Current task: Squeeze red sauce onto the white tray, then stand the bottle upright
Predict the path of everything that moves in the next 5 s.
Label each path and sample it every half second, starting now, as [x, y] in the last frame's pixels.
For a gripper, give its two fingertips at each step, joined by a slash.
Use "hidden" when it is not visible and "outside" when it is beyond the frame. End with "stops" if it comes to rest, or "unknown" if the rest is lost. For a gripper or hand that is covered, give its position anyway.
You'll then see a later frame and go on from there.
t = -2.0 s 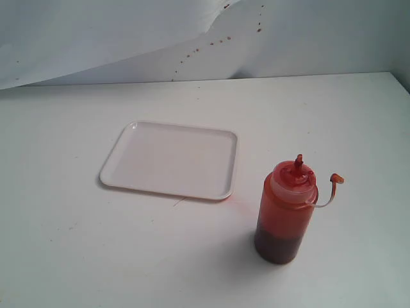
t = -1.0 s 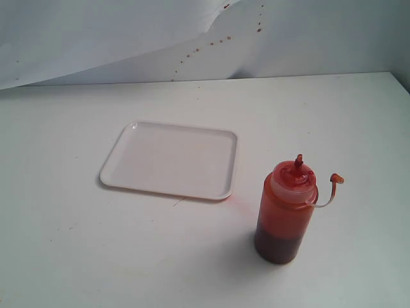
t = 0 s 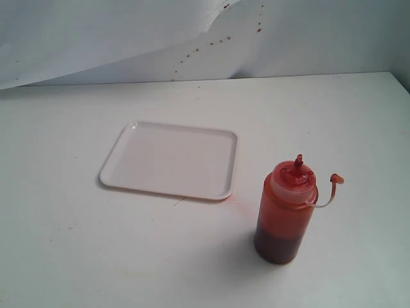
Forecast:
robot's left gripper: outside [83, 125]/[83, 125] [196, 229]/[196, 229] [237, 231]/[237, 231] [238, 229]/[238, 229] [238, 229]/[238, 230] [237, 203]/[240, 240] stops

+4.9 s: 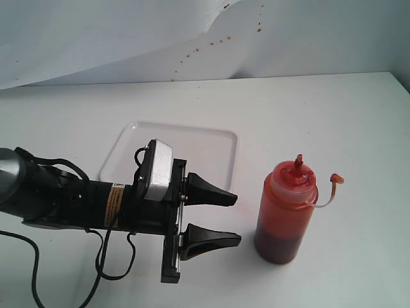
robot's left gripper: [237, 201]/[240, 242] [237, 201]/[240, 242] [237, 201]/[240, 242] [237, 201]/[240, 242] [237, 201]/[240, 242] [237, 201]/[240, 241] [237, 199]/[241, 239] [235, 182]/[244, 247] [239, 188]/[250, 246] [271, 194]/[282, 250] [287, 197]/[300, 255]

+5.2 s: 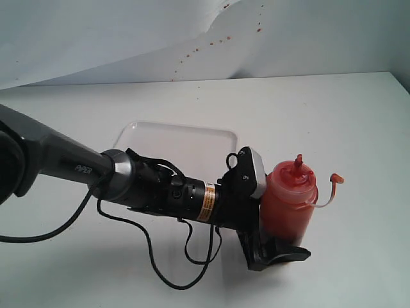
red sauce squeeze bottle: [286, 212] [289, 208] [292, 207] [297, 205] [307, 203] [313, 195] [278, 149] [227, 119] [169, 113] [138, 107] [147, 108]
robot's left gripper: [292, 199]/[309, 256] [283, 199]/[304, 250] [282, 200]/[303, 252] [291, 196]/[312, 249] [303, 201]/[324, 248] [310, 209]/[325, 245] [290, 156]/[305, 195] [172, 103]/[182, 144] [140, 80]/[138, 122] [128, 72]/[114, 111] [146, 77]/[129, 116]
robot's right gripper: outside outside outside outside outside outside outside outside [334, 138]/[334, 138] [230, 138]/[263, 101] [182, 166]/[208, 112]

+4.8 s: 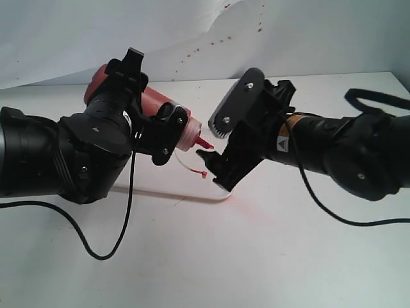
red sauce squeeze bottle: [142, 107] [154, 110] [153, 111] [150, 108] [149, 108] [149, 109] [146, 108] [142, 108] [136, 105] [129, 103] [128, 101]
robot's left gripper: [132, 73]/[117, 112] [153, 78]/[136, 116] [144, 72]/[128, 113] [143, 71]/[123, 109] [144, 72]/[124, 110] [144, 72]/[122, 109] [142, 71]/[121, 109] [143, 72]/[120, 108] [135, 64]/[113, 100] [128, 70]/[107, 107] [127, 70]/[106, 107]
robot's right gripper: [200, 152]/[233, 103] [171, 159]/[199, 104] [164, 153]/[197, 101] [175, 145]/[210, 93] [204, 119]/[244, 80] [180, 136]/[202, 97] [150, 151]/[168, 111] [143, 145]/[159, 114] [142, 129]/[158, 95] [128, 131]/[151, 84] [130, 125]/[146, 90]

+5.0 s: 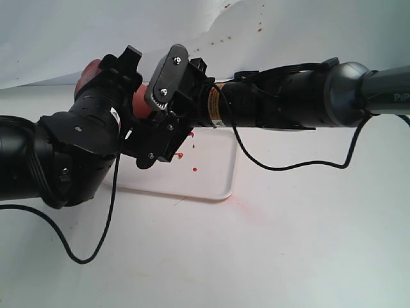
red sauce squeeze bottle: [128, 101] [128, 101] [129, 102] [128, 102] [128, 102] [128, 102] [128, 103] [127, 102] [123, 84] [119, 56] [114, 27]
robot's left gripper: [127, 70]/[106, 107] [127, 70]/[106, 107] [127, 70]/[106, 107] [127, 70]/[106, 107] [127, 70]/[106, 107] [127, 70]/[106, 107] [127, 71]/[106, 107] [125, 73]/[105, 110] [121, 70]/[115, 112] [77, 41]/[98, 87] [62, 32]/[108, 68]
robot's right gripper: [130, 125]/[146, 90] [130, 125]/[146, 90] [126, 132]/[152, 81] [129, 127]/[146, 92] [129, 127]/[146, 92] [129, 127]/[145, 92] [129, 128]/[145, 93] [127, 135]/[150, 89] [147, 133]/[178, 89] [191, 80]/[225, 36] [231, 69]/[259, 46]

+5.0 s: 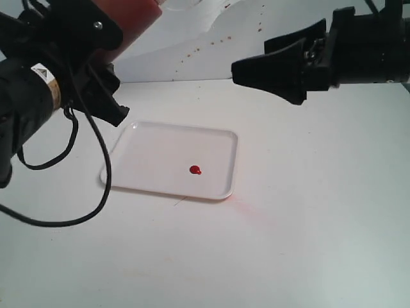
red sauce squeeze bottle: [114, 27] [151, 48] [179, 65] [177, 68] [176, 68] [176, 68] [190, 78] [221, 97] [239, 162] [242, 208] [242, 209]
robot's left gripper: [62, 32]/[108, 68] [111, 71]/[157, 94] [159, 97]/[199, 123] [159, 97]/[200, 123] [159, 97]/[200, 123] [159, 97]/[200, 123] [152, 88]/[211, 126] [143, 102]/[200, 141] [117, 104]/[176, 141] stops
robot's right gripper: [231, 69]/[259, 46] [190, 55]/[214, 35] [143, 45]/[181, 23] [140, 55]/[169, 38] [141, 56]/[170, 38] [141, 55]/[171, 38] [149, 67]/[179, 48] [191, 85]/[219, 60] [221, 168]/[242, 140] [214, 215]/[226, 181] [209, 220]/[229, 171]

